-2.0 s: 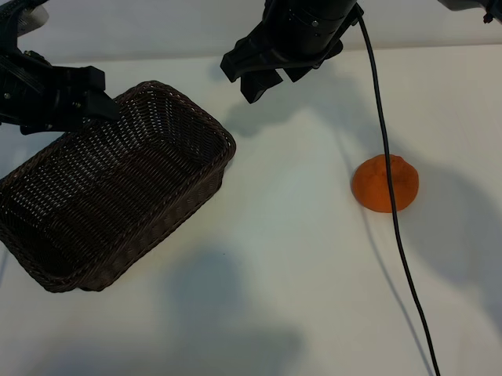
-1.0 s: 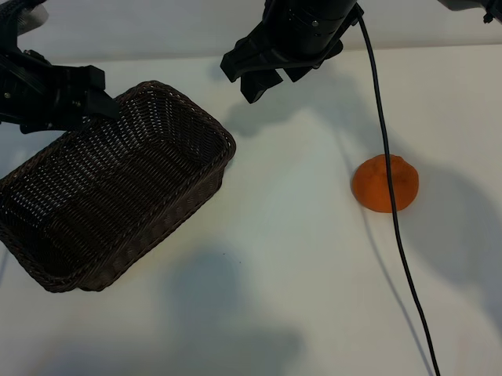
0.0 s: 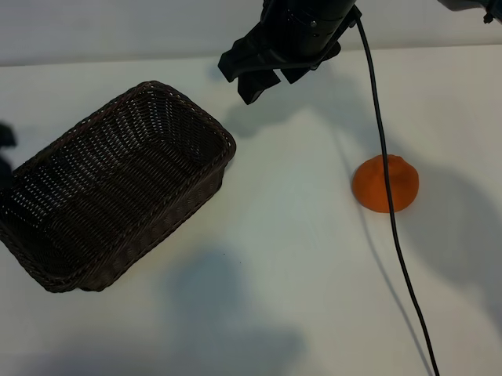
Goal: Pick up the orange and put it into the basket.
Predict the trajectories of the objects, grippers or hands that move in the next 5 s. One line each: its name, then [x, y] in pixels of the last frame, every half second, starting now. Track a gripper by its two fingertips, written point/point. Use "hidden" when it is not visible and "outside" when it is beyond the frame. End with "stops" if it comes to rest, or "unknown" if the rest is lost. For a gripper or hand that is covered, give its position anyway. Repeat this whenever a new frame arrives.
dark brown wicker basket: [115, 186] [115, 186] [115, 186] [115, 186] [115, 186] [125, 188] [153, 197] [160, 176] [168, 158] [208, 131] [224, 147]
robot's left gripper: outside/[7, 166] outside outside/[13, 225] [0, 259]/[36, 233] [18, 267]/[47, 246] [37, 252]/[46, 244] [60, 237]/[69, 232] [59, 200]/[69, 196] [72, 174]/[81, 171] [117, 138]/[126, 136] [135, 154]/[144, 152]

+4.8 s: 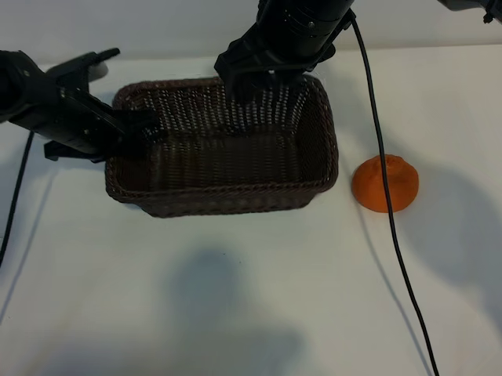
orange: [385, 183] [385, 183] [385, 183] [385, 183] [385, 183] [385, 183] [385, 183] [385, 183] [385, 183] [386, 184] [381, 171]
robot's left gripper: [134, 153]/[142, 150] [137, 157]/[145, 155] [126, 164]/[161, 154] [118, 152]/[153, 143] [100, 123]/[136, 115] [74, 93]/[113, 85] [72, 88]/[111, 80] stops
robot's right gripper: [240, 97]/[277, 81] [240, 97]/[277, 81] [241, 98]/[276, 81] [240, 98]/[276, 81] [252, 85]/[288, 65] [309, 59]/[347, 34] [400, 115]/[436, 100] [377, 151]/[410, 138] [375, 164]/[406, 151] [375, 179]/[405, 166] [389, 183]/[394, 181]

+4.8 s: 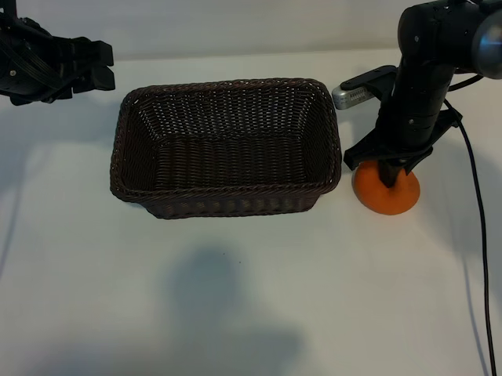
orange: [387, 186] [369, 139] [351, 92] [313, 90] [263, 120] [244, 139] [246, 151] [245, 162] [239, 166] stops
robot's left gripper: [72, 88]/[111, 80] [72, 88]/[111, 80] [72, 88]/[111, 81] [72, 90]/[111, 83] [73, 94]/[112, 86] [73, 95]/[112, 87] [73, 95]/[112, 88] [73, 95]/[112, 88] [73, 95]/[112, 88] [76, 99]/[115, 92] [84, 107]/[121, 100]
robot's right gripper: [385, 182]/[394, 178] [395, 172]/[400, 170] [387, 65]/[393, 63] [285, 83]/[290, 80] [251, 120]/[255, 117] [246, 140]/[250, 137] [249, 159]/[252, 156] [243, 166]/[258, 152] [237, 145]/[269, 120] [258, 113]/[291, 88] [267, 102]/[299, 79]

